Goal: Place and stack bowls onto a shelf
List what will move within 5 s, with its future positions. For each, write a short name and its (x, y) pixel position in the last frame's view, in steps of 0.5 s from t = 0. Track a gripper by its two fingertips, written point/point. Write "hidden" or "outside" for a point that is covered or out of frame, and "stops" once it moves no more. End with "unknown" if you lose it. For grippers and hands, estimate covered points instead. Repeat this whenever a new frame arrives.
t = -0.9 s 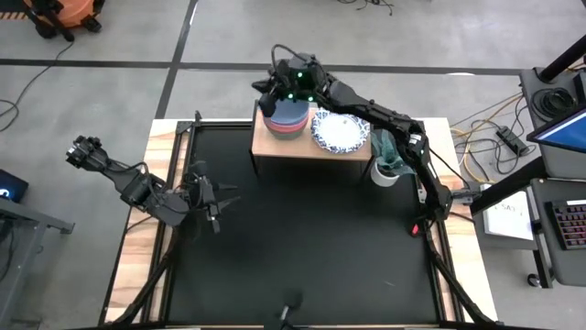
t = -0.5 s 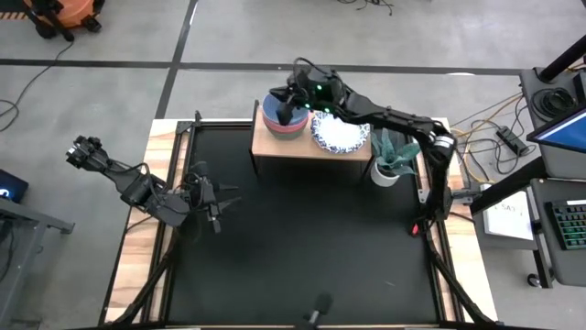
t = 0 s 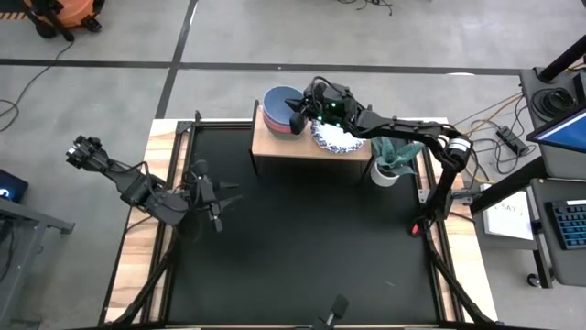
left gripper: (244, 196)/(240, 185) (251, 165)/(248, 157) (258, 133)/(257, 128) (263, 114)/(262, 111) (265, 113)/(264, 110) (266, 112)/(266, 110) (263, 124)/(262, 122) (251, 153)/(251, 151) (239, 182)/(239, 180) (232, 186)/(232, 185) (225, 185)/(225, 183)
right gripper: (286, 99)/(285, 102) (296, 110)/(295, 113) (305, 122)/(305, 124) (312, 130)/(312, 132) (312, 133)/(312, 136) (313, 137)/(313, 139) (317, 146)/(317, 148) (325, 164)/(325, 166) (334, 182)/(334, 183) (352, 190)/(352, 191) (372, 195)/(372, 197)

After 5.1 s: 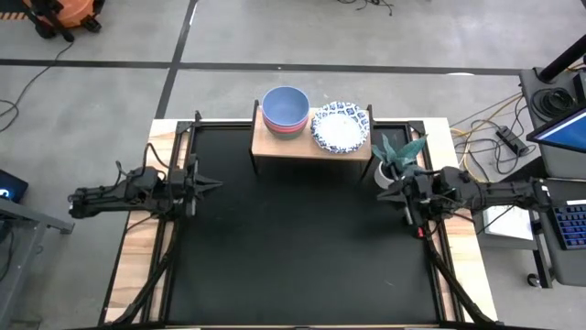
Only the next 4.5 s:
right gripper: (376, 196)/(376, 198) (385, 202)/(385, 204) (386, 206)/(386, 209) (377, 208)/(377, 211) stops

